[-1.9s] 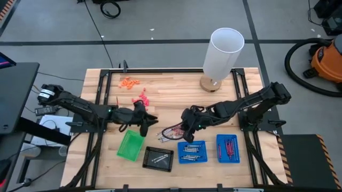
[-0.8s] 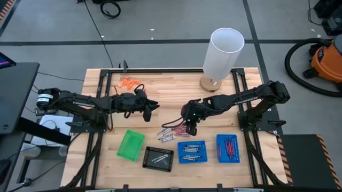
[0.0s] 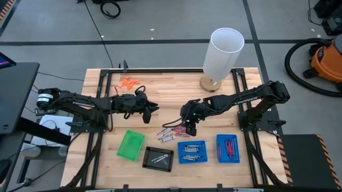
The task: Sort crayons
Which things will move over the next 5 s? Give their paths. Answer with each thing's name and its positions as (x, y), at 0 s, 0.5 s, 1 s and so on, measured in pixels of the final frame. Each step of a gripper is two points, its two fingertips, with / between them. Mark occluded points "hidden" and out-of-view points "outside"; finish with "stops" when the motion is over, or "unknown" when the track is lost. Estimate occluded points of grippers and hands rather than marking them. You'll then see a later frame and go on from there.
pink crayon: (175, 128) (175, 128) (175, 128) (175, 128) (175, 128) (175, 128) (175, 127) (175, 124) (175, 124) (175, 123) (169, 116)
dark pink crayon: (178, 127) (178, 127) (178, 127) (178, 127) (178, 127) (178, 127) (178, 127) (178, 125) (178, 124) (178, 123) (177, 120)
robot's right gripper: (182, 126)/(182, 121) (185, 128)/(185, 123) (186, 131)/(186, 125) (183, 131)/(183, 124) (188, 127)/(188, 121) (190, 129)/(190, 124) (190, 128)/(190, 125) (189, 126)/(190, 123) (189, 125)/(189, 121) (190, 124)/(191, 121) (191, 123)/(191, 123)

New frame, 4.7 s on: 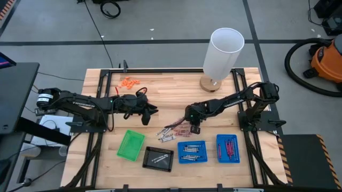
pink crayon: (184, 123) (189, 121) hidden (177, 116) (166, 115) (164, 116) (163, 116) (151, 133) (144, 142) (138, 148) (135, 151)
pink crayon: (174, 123) (166, 112) (158, 112) (154, 112) stops
robot's left gripper: (157, 108)/(158, 111) (157, 108)/(158, 111) (157, 108)/(158, 111) (159, 121)/(159, 124) (163, 115)/(163, 119) (163, 113)/(163, 116) (163, 115)/(163, 115) (153, 130)/(153, 130) (129, 142)/(129, 143) (133, 138)/(135, 142) (145, 120)/(147, 123)
robot's right gripper: (190, 124)/(191, 121) (192, 124)/(193, 124) (202, 131)/(202, 131) (183, 130)/(183, 129) (169, 119)/(169, 119) (169, 119)/(169, 119) (169, 121)/(169, 120) (175, 127)/(176, 122) (177, 123)/(178, 118) (175, 122)/(176, 117) (174, 118)/(175, 114)

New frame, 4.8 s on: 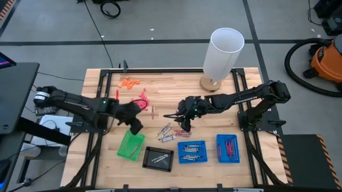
robot's left gripper: (141, 123)/(143, 127) (147, 118)/(150, 120) (153, 110)/(157, 112) (151, 112)/(157, 114) (151, 114)/(154, 115) (152, 116)/(152, 116) (150, 116)/(150, 116) (140, 127)/(140, 127) (131, 142)/(131, 142) (132, 142)/(133, 144) (143, 136)/(146, 140)
robot's right gripper: (174, 120)/(175, 115) (175, 114)/(177, 110) (175, 116)/(177, 111) (177, 112)/(180, 108) (177, 112)/(179, 108) (177, 111)/(180, 107) (177, 111)/(180, 107) (179, 111)/(181, 107) (180, 114)/(182, 109) (178, 113)/(180, 109) (176, 113)/(178, 109)

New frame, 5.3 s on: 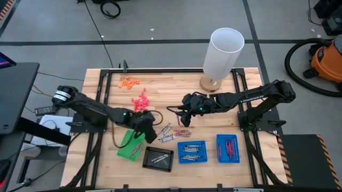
gray crayon: (166, 132) (166, 132) hidden hidden (166, 132) hidden hidden hidden hidden (139, 150) (145, 151)
robot's left gripper: (152, 128)/(155, 132) (161, 129)/(164, 133) (160, 130)/(162, 134) (156, 128)/(158, 130) (157, 126)/(157, 126) (150, 124)/(150, 124) (140, 130)/(140, 130) (133, 139)/(133, 139) (134, 151)/(134, 151) stops
robot's right gripper: (176, 113)/(178, 108) (175, 112)/(177, 107) (175, 111)/(177, 107) (175, 111)/(177, 107) (175, 111)/(177, 107) (179, 103)/(182, 98) stops

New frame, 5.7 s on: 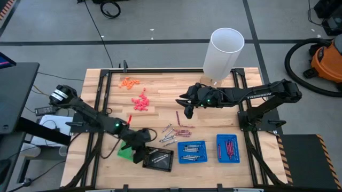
gray crayon: (152, 152) (155, 154) (158, 156) stops
robot's left gripper: (149, 154)/(149, 154) (159, 155)/(159, 156) (157, 149)/(156, 153) (161, 130)/(161, 134) (165, 123)/(165, 128) (168, 122)/(170, 126) (168, 123)/(170, 127) (167, 124)/(168, 127) (166, 126)/(166, 127) (164, 124)/(164, 124) (163, 133)/(163, 134)
robot's right gripper: (177, 101)/(180, 96) (177, 102)/(179, 97) (177, 102)/(179, 97) (180, 98)/(183, 93) (185, 97)/(188, 93) stops

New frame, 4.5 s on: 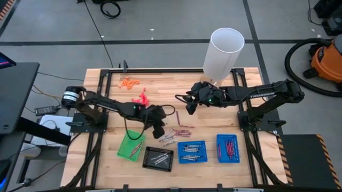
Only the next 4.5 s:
robot's left gripper: (164, 124)/(164, 124) (163, 133)/(163, 134) (164, 152)/(164, 152) (165, 156)/(165, 157) (169, 144)/(169, 148) (170, 125)/(172, 129) (170, 130)/(171, 133) (167, 130)/(168, 134) (167, 132)/(167, 132) (165, 132)/(165, 133)

